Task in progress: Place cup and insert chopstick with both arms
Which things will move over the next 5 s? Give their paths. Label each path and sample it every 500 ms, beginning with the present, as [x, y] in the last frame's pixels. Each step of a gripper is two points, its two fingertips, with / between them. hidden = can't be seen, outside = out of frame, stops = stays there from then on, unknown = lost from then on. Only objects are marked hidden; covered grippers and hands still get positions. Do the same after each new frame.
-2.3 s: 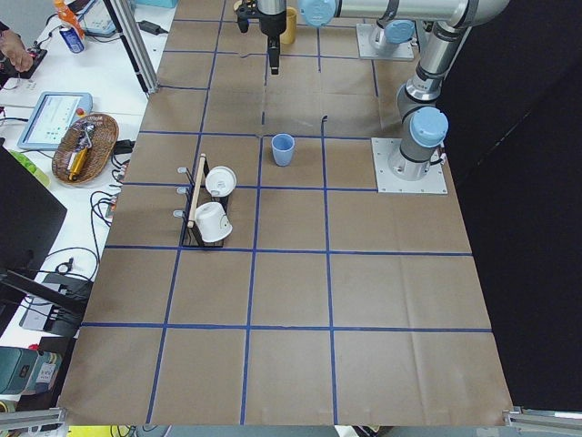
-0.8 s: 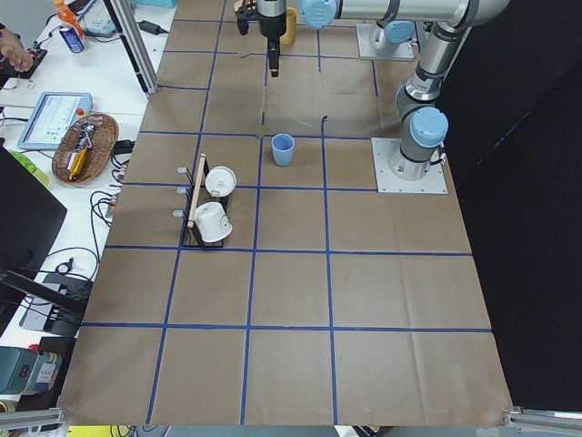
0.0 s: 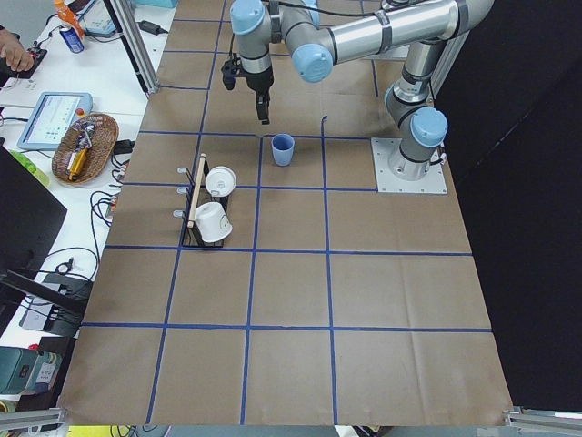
light blue cup: [283, 149] [283, 149] [284, 150] [287, 150] [287, 150] [287, 150] [286, 149] [280, 137] [266, 111] [262, 97] [261, 87]
pink chopstick: hidden hidden [281, 13] [281, 13] [281, 13] [280, 11] [271, 4] [270, 4] [270, 4] hidden hidden
robot's left gripper: [267, 123]/[267, 102] [270, 155]/[270, 134] [277, 164]/[277, 144] [280, 163]/[279, 143] [283, 161]/[283, 140] [287, 163]/[286, 143] [287, 157]/[287, 153] [283, 148]/[283, 147] [267, 116]/[267, 115] [261, 84]/[260, 83] [263, 84]/[263, 83]
robot's right gripper: outside outside outside outside outside outside outside/[267, 4] outside/[270, 4] outside/[271, 3] outside/[274, 1] outside

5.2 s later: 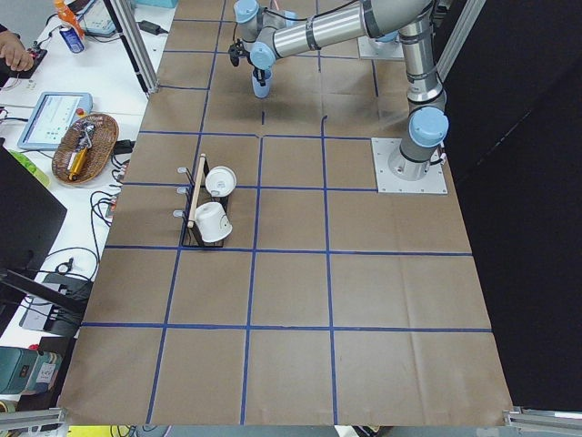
pink chopstick: hidden hidden hidden hidden hidden hidden [260, 33] [259, 42] [261, 49] [263, 56] [264, 60]
robot's left gripper: [263, 86]/[263, 85] [265, 87]/[265, 83] [265, 77]/[263, 61] [268, 64]/[264, 45] [270, 73]/[266, 54] [271, 76]/[269, 58] stops
robot's right gripper: outside outside outside outside outside outside [264, 2]/[261, 2] [262, 10]/[259, 10] [262, 17]/[260, 17] [266, 25]/[263, 25] [272, 27]/[258, 25]

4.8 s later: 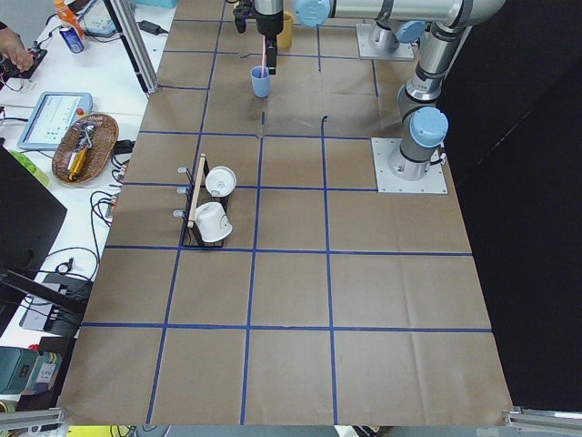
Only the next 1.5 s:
robot's right gripper: [269, 28]/[261, 27] [274, 23]/[252, 20] outside outside

